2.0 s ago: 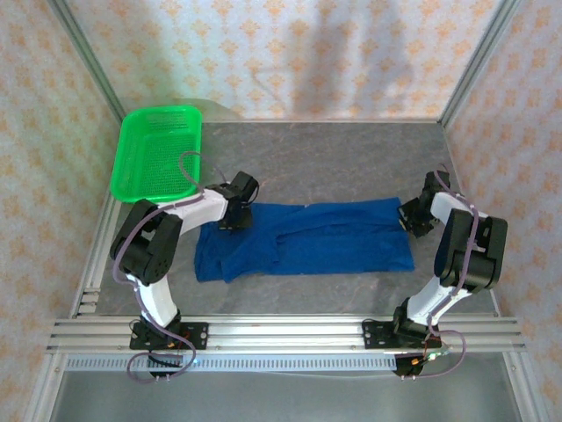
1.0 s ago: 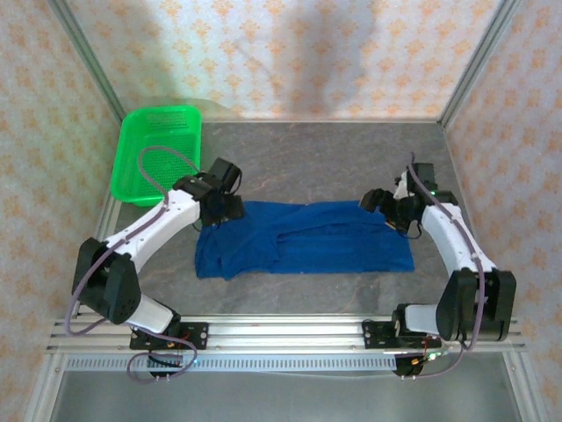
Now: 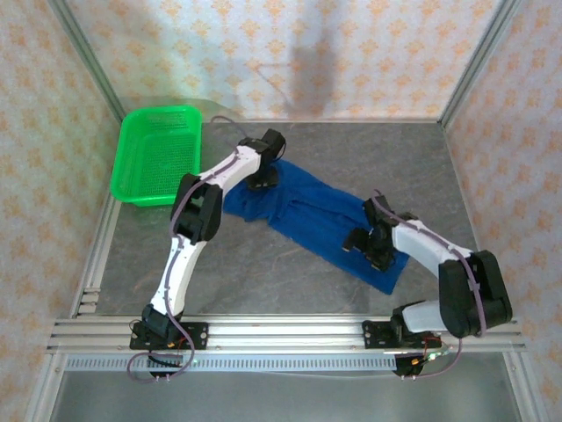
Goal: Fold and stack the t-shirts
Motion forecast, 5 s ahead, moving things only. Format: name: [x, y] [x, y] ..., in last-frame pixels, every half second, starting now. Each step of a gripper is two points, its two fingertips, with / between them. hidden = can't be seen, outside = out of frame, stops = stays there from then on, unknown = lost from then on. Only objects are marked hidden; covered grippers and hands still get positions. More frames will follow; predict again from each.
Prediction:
blue printed t-shirt: [319, 221] [310, 218] [301, 215] [296, 214] [296, 214] [296, 214] [296, 214] [296, 214] [296, 214] [296, 216] [291, 222]
robot's left gripper: [255, 187]/[267, 186] [276, 154]/[290, 150] [278, 142]/[295, 134] [226, 113]/[252, 103] [235, 267]/[255, 261] [253, 285]/[269, 279] [259, 291]/[273, 286] [261, 292]/[268, 290] [269, 291]/[270, 290] [274, 290]/[275, 290] [257, 301]/[257, 300]
robot's right gripper: [349, 249]/[372, 264] [304, 254]/[326, 271] [258, 253]/[279, 270] [315, 239]/[336, 257] [334, 268]/[356, 275] [335, 276]/[354, 282] [336, 279]/[354, 284] [337, 279]/[354, 285] [341, 281]/[353, 286] [342, 284]/[342, 284] [335, 289]/[335, 289]

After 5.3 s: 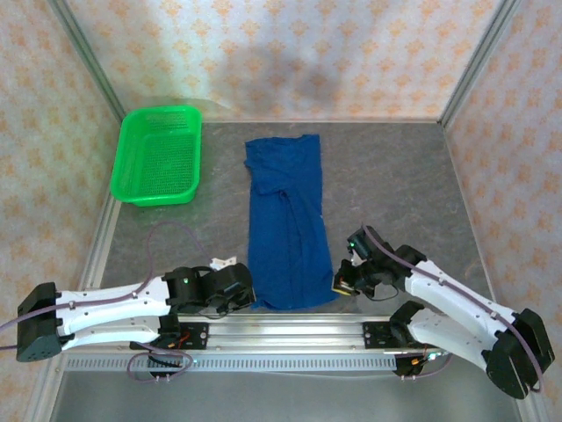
blue printed t-shirt: [288, 225] [287, 208] [285, 195] [285, 193] [285, 191] [286, 189] stops
robot's left gripper: [251, 297]/[252, 297] [252, 257]/[252, 257] [245, 230]/[246, 229] [249, 207]/[249, 207] [250, 195]/[250, 195] [253, 195]/[253, 195] [256, 185]/[260, 182] [236, 167]/[251, 156] [243, 230]/[260, 223] [245, 239]/[259, 229] [254, 233]/[264, 225]
robot's right gripper: [335, 288]/[335, 288] [319, 249]/[319, 249] [317, 217]/[317, 217] [316, 200]/[316, 200] [320, 193]/[320, 193] [319, 192]/[319, 192] [314, 175]/[321, 181] [328, 155]/[333, 165] [326, 205]/[336, 216] [325, 219]/[335, 230] [322, 218]/[330, 228]

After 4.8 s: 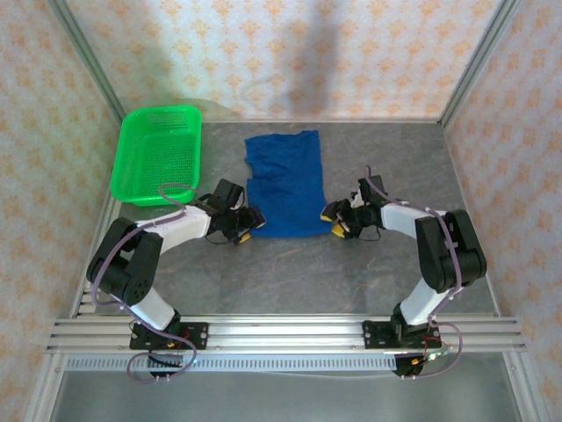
blue printed t-shirt: [286, 186] [287, 186] [288, 201] [291, 227] [292, 230] [291, 222] [293, 219] [296, 216] [299, 212] [298, 204] [298, 202]
robot's left gripper: [249, 234]/[262, 224] [258, 232]/[261, 229] [252, 239]/[252, 239] [250, 269]/[250, 269] [249, 268]/[250, 268] [248, 240]/[248, 240] [255, 231]/[256, 230] [257, 217]/[257, 217] [261, 207]/[261, 207] [257, 196]/[257, 195] [253, 192]/[261, 184]
robot's right gripper: [323, 218]/[332, 229] [324, 223]/[327, 227] [329, 235]/[329, 235] [331, 269]/[331, 269] [334, 270]/[334, 270] [329, 240]/[329, 240] [333, 216]/[333, 216] [333, 201]/[333, 201] [333, 185]/[333, 185] [327, 171]/[327, 171] [323, 164]/[330, 172]

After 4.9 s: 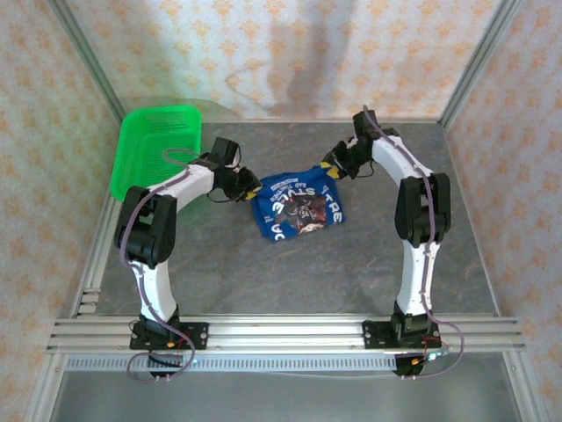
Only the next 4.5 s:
blue printed t-shirt: [298, 202] [298, 202] [298, 202] [305, 198] [316, 192] [327, 185] [332, 183] stops
robot's left gripper: [255, 192]/[259, 188] [243, 158]/[259, 146] [256, 195]/[275, 187] [255, 207]/[273, 198] [239, 195]/[258, 185] [211, 209]/[231, 199] [181, 209]/[207, 194] [148, 221]/[181, 212] [161, 207]/[192, 201] [164, 202]/[194, 197]
robot's right gripper: [323, 167]/[328, 172] [335, 151]/[348, 163] [331, 179]/[350, 187] [320, 190]/[340, 194] [329, 194]/[332, 194] [358, 185]/[372, 192] [388, 166]/[412, 180] [387, 209]/[414, 221] [389, 202]/[416, 213] [385, 191]/[413, 201]

